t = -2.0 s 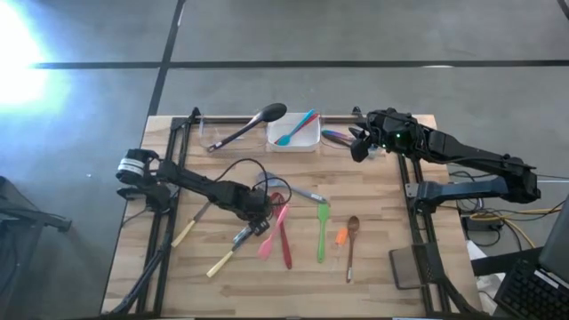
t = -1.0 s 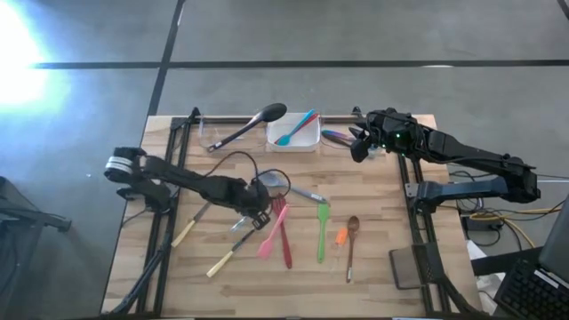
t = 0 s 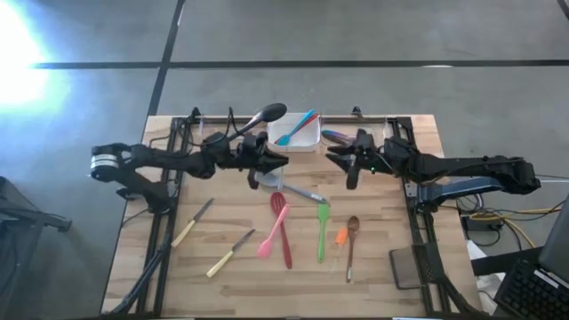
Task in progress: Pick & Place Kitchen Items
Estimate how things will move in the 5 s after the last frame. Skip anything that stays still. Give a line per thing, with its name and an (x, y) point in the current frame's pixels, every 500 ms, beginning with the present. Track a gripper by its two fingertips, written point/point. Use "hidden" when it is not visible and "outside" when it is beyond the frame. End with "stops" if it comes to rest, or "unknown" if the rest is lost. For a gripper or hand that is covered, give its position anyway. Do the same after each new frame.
silver metal knife: (283, 165) (300, 160) (306, 156) (308, 154) (310, 152) (321, 146) (338, 136) (355, 127) (351, 132) (349, 140) (349, 140)
robot's left gripper: (289, 160)/(289, 161) (307, 154)/(306, 155) (312, 149)/(312, 150) (314, 150)/(313, 152) (314, 151)/(313, 153) (315, 150)/(312, 159) (313, 150)/(308, 161) (306, 152)/(298, 163) (300, 152)/(292, 164) stops
robot's right gripper: (326, 154)/(327, 149) (317, 159)/(319, 152) (310, 163)/(313, 152) (298, 162)/(300, 153) (303, 157)/(303, 156) (343, 130)/(344, 129) (365, 118)/(365, 118) (363, 132)/(363, 132) (360, 137)/(360, 137) (358, 142)/(359, 141) (358, 142)/(359, 140)

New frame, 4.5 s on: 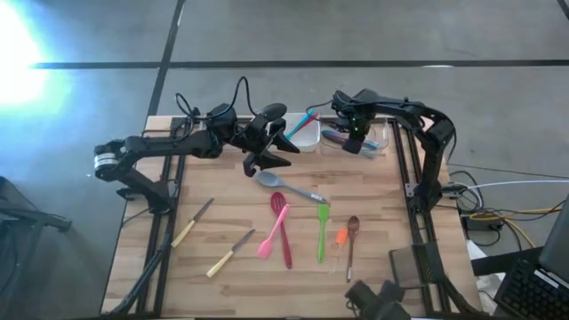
gray serving spoon: (288, 187) (288, 187) (288, 187) (288, 187) (288, 187) (288, 187) (288, 187) (288, 187) (289, 187) (298, 179) (314, 161)
robot's left gripper: (299, 151)/(291, 163) (299, 151)/(291, 163) (299, 151)/(291, 163) (298, 161)/(291, 171) (277, 170)/(273, 181) (245, 167)/(249, 178) (243, 174)/(247, 185) (246, 173)/(250, 184) (247, 172)/(250, 183) (248, 170)/(251, 181) (250, 168)/(254, 179)
robot's right gripper: (358, 142)/(359, 141) (358, 142)/(359, 140) (358, 135)/(362, 129) (359, 133)/(362, 128) (355, 164)/(359, 157) (324, 184)/(326, 178) (308, 193)/(309, 187) (303, 198)/(305, 190) (303, 198)/(304, 192) (311, 186)/(312, 184) (329, 170)/(330, 167)

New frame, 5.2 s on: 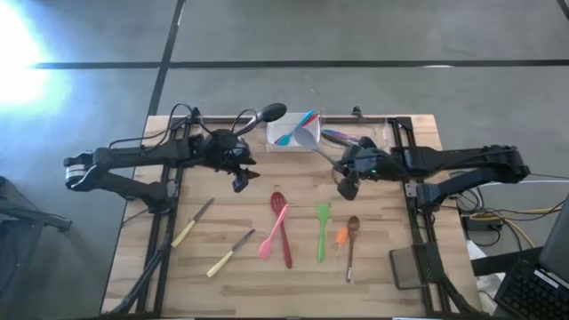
gray serving spoon: (320, 152) (318, 148) (313, 147) (309, 148) (308, 149) (308, 150) (308, 150) (308, 151) (303, 151) (286, 144) (266, 127)
robot's left gripper: (256, 165)/(259, 176) (274, 147)/(276, 159) (271, 142)/(272, 154) (292, 147)/(291, 160) (310, 148)/(308, 161) (314, 147)/(311, 161) (315, 147)/(313, 156) (314, 150)/(314, 153) (312, 153)/(311, 156) (290, 144)/(289, 147) (270, 127)/(270, 130)
robot's right gripper: (335, 167)/(336, 165) (323, 166)/(324, 164) (316, 164)/(317, 161) (311, 166)/(312, 164) (311, 167)/(312, 164) (311, 168)/(311, 166) (311, 168)/(311, 166) (311, 168)/(311, 165) (320, 168)/(323, 156) (331, 175)/(334, 165) (331, 175)/(334, 165)

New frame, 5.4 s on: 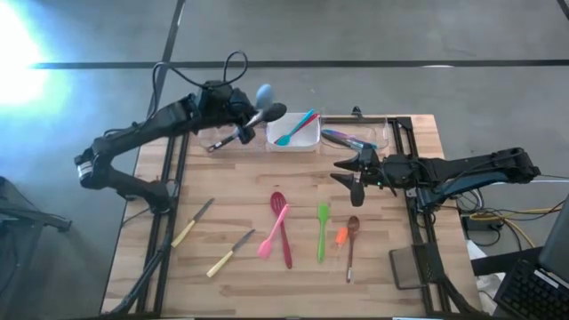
gray serving spoon: (254, 110) (247, 103) (245, 110) (238, 122) (238, 126) stops
robot's left gripper: (256, 109)/(257, 112) (248, 102)/(250, 104) (248, 108)/(249, 110) (240, 123)/(241, 125) (240, 124)/(242, 127) (239, 122)/(242, 128) (235, 113)/(239, 119) (237, 129)/(241, 136) (233, 166)/(236, 173) (223, 184)/(226, 191) (247, 203)/(249, 209)

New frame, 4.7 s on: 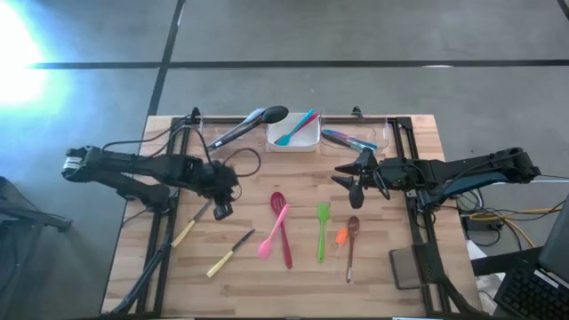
pink spatula: (273, 233) (273, 233) (273, 233) (273, 233) (273, 233) (273, 233) (273, 233) (274, 233) (276, 233) (272, 217) (278, 184)
robot's left gripper: (232, 192)/(234, 199) (252, 210)/(253, 216) (261, 223)/(262, 229) (269, 224)/(271, 231) (271, 222)/(274, 232) (274, 225)/(277, 234) (274, 225)/(277, 235) (273, 227)/(275, 231) (278, 233)/(279, 234) (279, 223)/(279, 224) (286, 168)/(286, 169)

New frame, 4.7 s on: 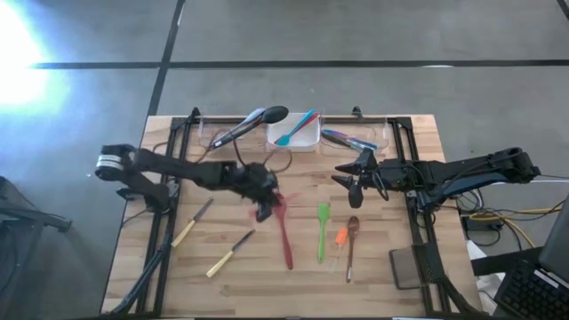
pink spatula: (273, 205) (281, 170) (290, 134) (296, 118) (294, 122) (295, 125) (295, 128) (295, 130) stops
robot's left gripper: (281, 204)/(281, 205) (288, 148)/(288, 149) (296, 121)/(297, 122) (300, 115)/(301, 116) (298, 119)/(299, 120) (300, 121)/(301, 122) (301, 123)/(301, 124) (299, 123)/(300, 124) (298, 121)/(302, 127) (280, 124)/(284, 133) (233, 133)/(237, 141)

